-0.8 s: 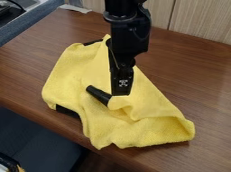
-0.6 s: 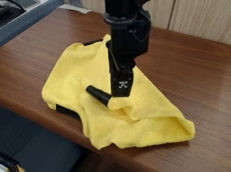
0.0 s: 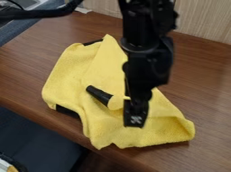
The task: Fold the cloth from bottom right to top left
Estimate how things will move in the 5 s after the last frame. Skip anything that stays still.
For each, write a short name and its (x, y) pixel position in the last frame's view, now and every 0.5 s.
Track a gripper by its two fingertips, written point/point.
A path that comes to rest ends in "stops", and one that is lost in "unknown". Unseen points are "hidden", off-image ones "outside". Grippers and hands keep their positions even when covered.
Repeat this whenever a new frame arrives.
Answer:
yellow cloth with black patches: (112, 98) (112, 98) (113, 98) (112, 95) (106, 86) (100, 78) (94, 72) (89, 71) (88, 73) stops
black robot gripper: (132, 126)/(130, 108) (134, 157)/(133, 138) (139, 156)/(136, 145) (137, 145)/(135, 139) (140, 111)/(136, 108) (127, 78)/(123, 75) (102, 61)/(98, 59) (90, 65)/(86, 62) (90, 67)/(80, 62) (91, 68)/(76, 59) (91, 59)/(77, 47)

